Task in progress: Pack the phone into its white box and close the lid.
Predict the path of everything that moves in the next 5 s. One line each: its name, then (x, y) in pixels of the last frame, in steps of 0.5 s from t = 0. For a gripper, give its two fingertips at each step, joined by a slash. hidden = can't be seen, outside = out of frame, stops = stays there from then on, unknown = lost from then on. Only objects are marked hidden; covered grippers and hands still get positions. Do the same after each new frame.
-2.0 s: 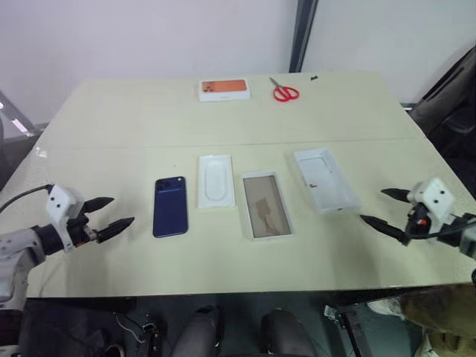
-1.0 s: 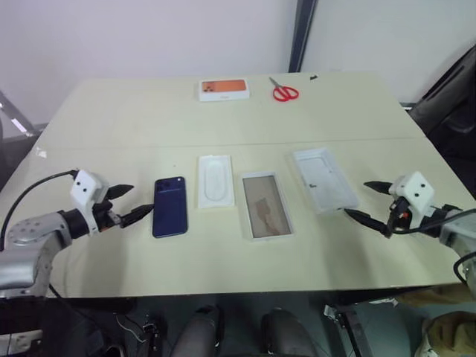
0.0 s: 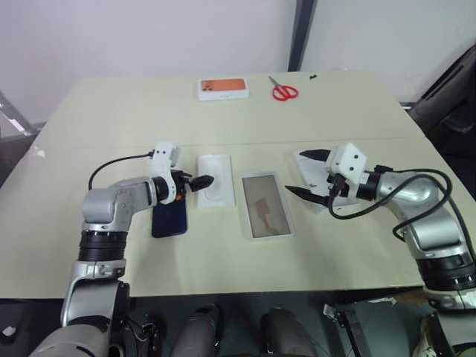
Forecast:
white moulded insert tray: (216, 181) (219, 181) (223, 182) (217, 173) (216, 160) (235, 160) (248, 175) (249, 178) stops
white box base with brown interior: (267, 205) (267, 205) (267, 205) (267, 205) (262, 192) (252, 184) stops
left gripper: (214, 178)/(198, 181) (216, 183)/(206, 186) (213, 186)/(210, 189) (207, 177)/(205, 179) (205, 165)/(204, 167) (224, 166)/(222, 169) (233, 176)/(230, 178) (218, 170)/(207, 166) (202, 173)/(187, 159) (210, 186)/(195, 169) (213, 185)/(198, 168)
right gripper: (284, 187)/(299, 154) (285, 188)/(300, 156) (286, 190)/(300, 159) (269, 255)/(269, 220) (256, 222)/(259, 216) (252, 214)/(256, 195) (279, 203)/(286, 182) (261, 185)/(265, 175) (245, 169)/(246, 167) (251, 184)/(253, 183) (242, 189)/(244, 187)

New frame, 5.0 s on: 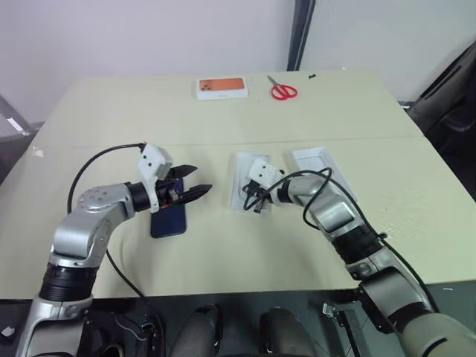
white moulded insert tray: (249, 181) (256, 186) (258, 201) (257, 202) (257, 202) (260, 203) (262, 204) (260, 203) (257, 202) (257, 202) (251, 199)
white box base with brown interior: (251, 183) (257, 187) (258, 202) (257, 203) (257, 203) (260, 204) (262, 205) (260, 205) (257, 204) (257, 203) (251, 200)
dark blue phone: (170, 207) (170, 207) (170, 207) (170, 207) (171, 207) (173, 205) (178, 200) (180, 197) (180, 192) (181, 185) (187, 184)
left gripper: (213, 185)/(198, 168) (209, 184)/(194, 167) (206, 184)/(190, 167) (160, 188)/(145, 181) (149, 207)/(141, 211) (169, 203)/(159, 210) (181, 200)/(173, 207) (184, 200)/(179, 205) (184, 195)/(181, 200) (185, 189)/(182, 193) (191, 189)/(188, 193)
right gripper: (242, 189)/(244, 187) (246, 204)/(248, 202) (248, 222)/(250, 219) (216, 188)/(217, 186) (186, 204)/(186, 202) (188, 205)/(189, 203) (191, 204)/(192, 202) (191, 198)/(193, 194) (200, 195)/(202, 185) (239, 239)/(240, 217) (241, 231)/(242, 227)

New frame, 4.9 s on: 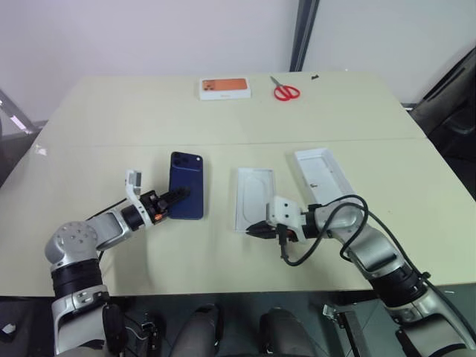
white moulded insert tray: (255, 200) (236, 194) (224, 190) (224, 190) (224, 190) (223, 190) (223, 190) (245, 188) (261, 187) stops
white box base with brown interior: (255, 202) (236, 195) (224, 192) (224, 192) (224, 192) (223, 192) (223, 192) (245, 190) (261, 189) stops
dark blue phone: (186, 186) (190, 178) (195, 174) (209, 180) (223, 186) (223, 190) (223, 190) (245, 188) (261, 187) (257, 187) (257, 187)
left gripper: (190, 190)/(187, 195) (194, 182)/(191, 187) (199, 177)/(196, 183) (210, 178)/(204, 184) (220, 179)/(212, 186) (208, 176)/(201, 183) (193, 184)/(190, 186) (226, 187)/(225, 188) (242, 186)/(240, 187) (232, 181)/(218, 172) (214, 198)/(202, 175)
right gripper: (245, 233)/(246, 229) (225, 224)/(226, 220) (214, 223)/(216, 207) (228, 215)/(234, 194) (243, 207)/(251, 182) (246, 201)/(254, 180) (248, 187)/(250, 185) (264, 186)/(265, 184) (279, 186)/(280, 184) (284, 181)/(297, 163) (294, 191)/(301, 177)

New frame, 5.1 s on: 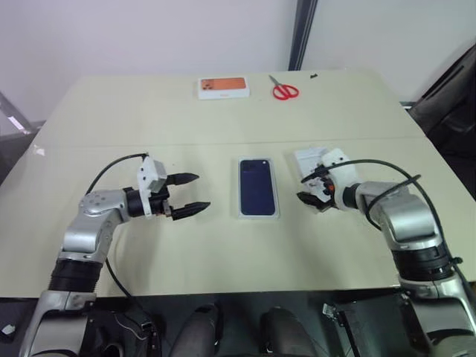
white box lid with blue phone picture: (325, 180) (325, 180) (326, 179) (324, 176) (266, 132) (235, 141) (225, 164) (227, 176) (219, 175) (220, 183) (235, 181)
left gripper: (210, 203)/(199, 176) (225, 202)/(213, 175) (223, 208)/(210, 180) (225, 205)/(210, 177) (222, 193)/(206, 167) (210, 167)/(190, 147) (207, 177)/(187, 156) (205, 177)/(196, 167) (209, 176)/(207, 174) (210, 183)/(209, 181) (228, 192)/(227, 190)
right gripper: (296, 194)/(301, 181) (290, 193)/(296, 190) (286, 191)/(293, 188) (302, 182)/(304, 181) (251, 133)/(255, 135) (229, 135)/(234, 138) (219, 165)/(225, 167) (219, 167)/(225, 170) (213, 167)/(218, 170) (214, 175)/(219, 178) (231, 170)/(238, 176)

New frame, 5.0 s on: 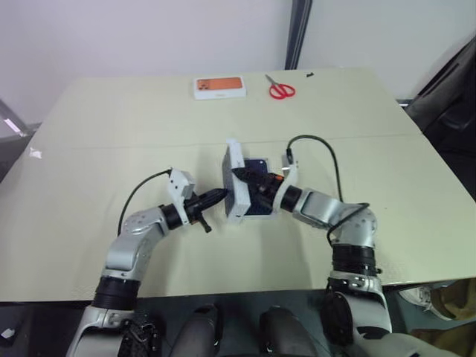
white box lid with blue phone picture: (235, 181) (239, 190) (238, 190) (243, 190) (250, 188) (258, 184) (261, 184) stops
left gripper: (228, 192)/(227, 190) (249, 189)/(248, 187) (213, 186)/(212, 184) (222, 201)/(220, 199) (230, 199)/(228, 198) (237, 190)/(235, 189) (239, 189)/(237, 187) (240, 189)/(239, 187) (241, 187)/(240, 186) (242, 179)/(241, 177) (244, 159)/(243, 157)
right gripper: (231, 170)/(238, 176) (285, 154)/(288, 161) (283, 164)/(286, 164) (266, 176)/(269, 175) (267, 181)/(269, 179) (277, 183)/(278, 181) (279, 183)/(280, 181) (280, 184)/(282, 182) (281, 183)/(282, 181) (282, 174)/(284, 173) (286, 154)/(287, 153)

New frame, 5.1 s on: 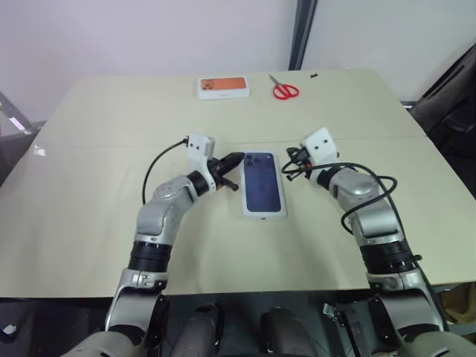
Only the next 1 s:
left gripper: (245, 155)/(243, 153) (246, 172)/(244, 170) (250, 173)/(248, 172)
right gripper: (286, 150)/(288, 149) (266, 174)/(268, 173) (270, 174)/(271, 173)

